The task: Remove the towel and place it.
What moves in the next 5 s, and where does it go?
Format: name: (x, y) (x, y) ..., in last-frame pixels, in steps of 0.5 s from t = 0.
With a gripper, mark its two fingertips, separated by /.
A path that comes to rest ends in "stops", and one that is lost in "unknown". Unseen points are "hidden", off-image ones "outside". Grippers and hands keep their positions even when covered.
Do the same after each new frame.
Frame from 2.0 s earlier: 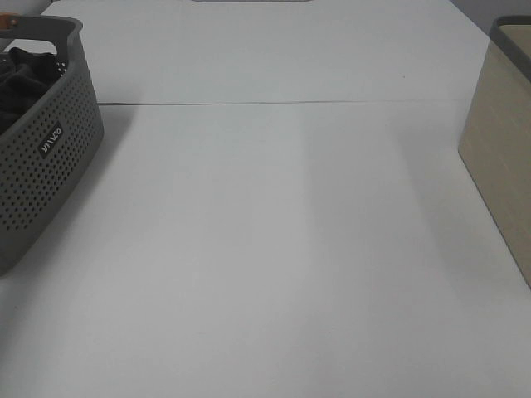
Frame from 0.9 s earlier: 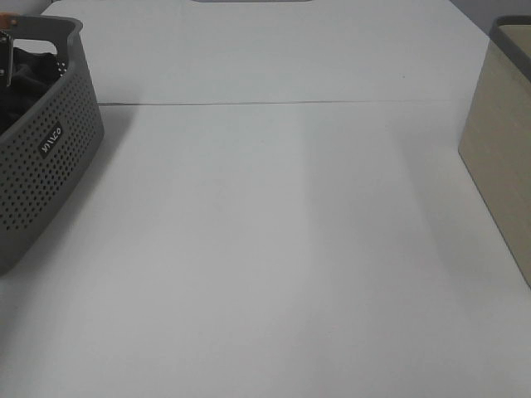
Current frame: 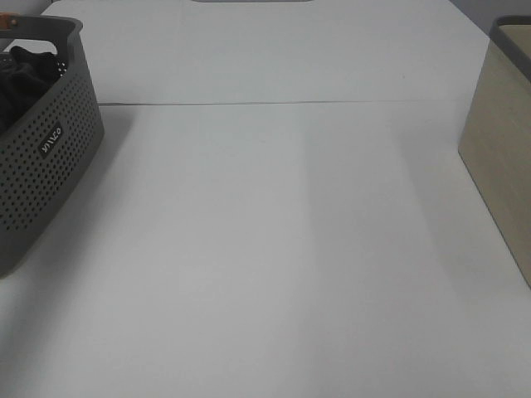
dark grey towel: (22, 85) (17, 82) (53, 66) (134, 104) (139, 103) (139, 101) (142, 99) (144, 99) (147, 101) (150, 113) (169, 121)
right gripper: outside outside outside outside (448, 150)/(499, 163) (298, 133)/(352, 155) (200, 151)/(252, 184) (173, 176)/(217, 195) (174, 187)/(218, 197) (190, 253)/(185, 213) (218, 260)/(214, 232)

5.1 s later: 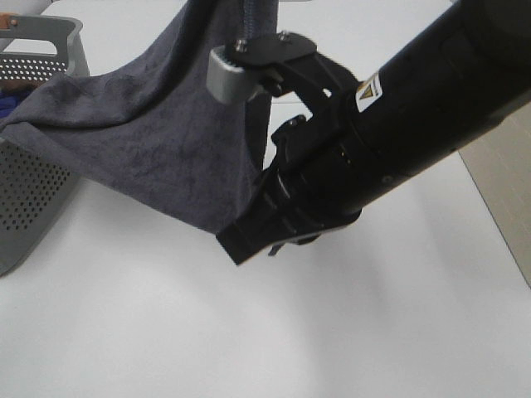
dark grey towel: (176, 123) (196, 103) (264, 64) (364, 74) (304, 83) (257, 88) (262, 74) (267, 60) (269, 56) (266, 67) (251, 71)
right gripper: (227, 250)/(232, 237) (282, 204)/(287, 194) outside outside outside outside outside outside outside outside outside

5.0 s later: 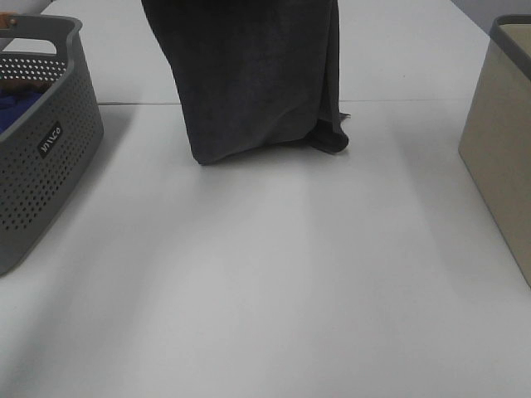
dark grey towel: (251, 71) (232, 82) (247, 117) (257, 166) (263, 225) (267, 258) (270, 273) (274, 288) stops
left gripper: outside outside (55, 136)/(65, 129) (52, 199)/(62, 193) (48, 303)/(58, 298) outside outside outside outside outside outside
right gripper: outside outside (448, 81)/(456, 88) (462, 151)/(470, 158) (485, 268)/(494, 275) outside outside outside outside outside outside

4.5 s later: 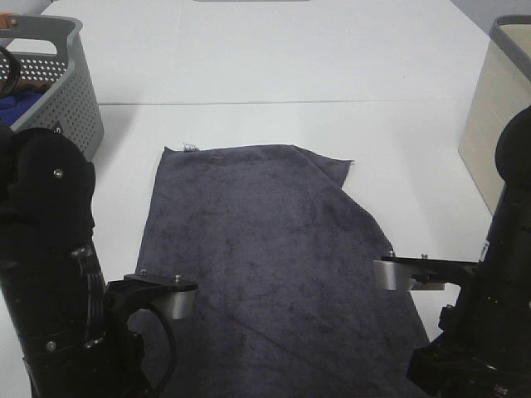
left gripper: outside outside (154, 373)/(229, 396) (148, 258)/(216, 288) (138, 192)/(202, 209) (134, 142)/(194, 146) (138, 151)/(193, 152) (128, 160)/(180, 156) (137, 164)/(186, 157) (139, 164)/(188, 156) (155, 166)/(201, 157)
right gripper: outside outside (407, 319)/(471, 296) (401, 208)/(465, 184) (381, 164)/(439, 152) (360, 130)/(412, 130) (345, 139)/(390, 146) (339, 144)/(380, 153) (337, 154)/(377, 163) (336, 156)/(374, 165) (320, 160)/(356, 166)

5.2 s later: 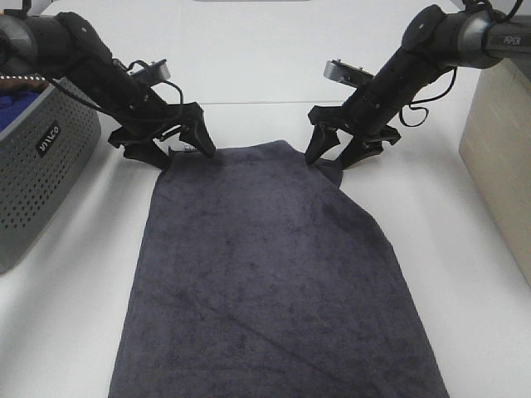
dark grey towel: (273, 288) (273, 288) (273, 287) (273, 284) (272, 274) (267, 260) (265, 252) (264, 256) (264, 262) (264, 266) (264, 266)
left gripper: (167, 167)/(212, 157) (189, 168)/(216, 166) (194, 171)/(208, 170) (196, 167)/(201, 165) (200, 141)/(205, 137) (224, 99)/(228, 93) (227, 94)/(230, 87) (227, 99)/(230, 92) (224, 104)/(229, 97) (214, 106)/(225, 97) (212, 103)/(223, 92)
right gripper: (309, 163)/(342, 167) (321, 169)/(336, 170) (340, 161)/(349, 161) (353, 144)/(358, 144) (347, 111)/(353, 113) (331, 83)/(336, 87) (329, 73)/(334, 77) (327, 86)/(332, 90) (325, 96)/(334, 102) (326, 93)/(346, 102) (328, 102)/(345, 111)

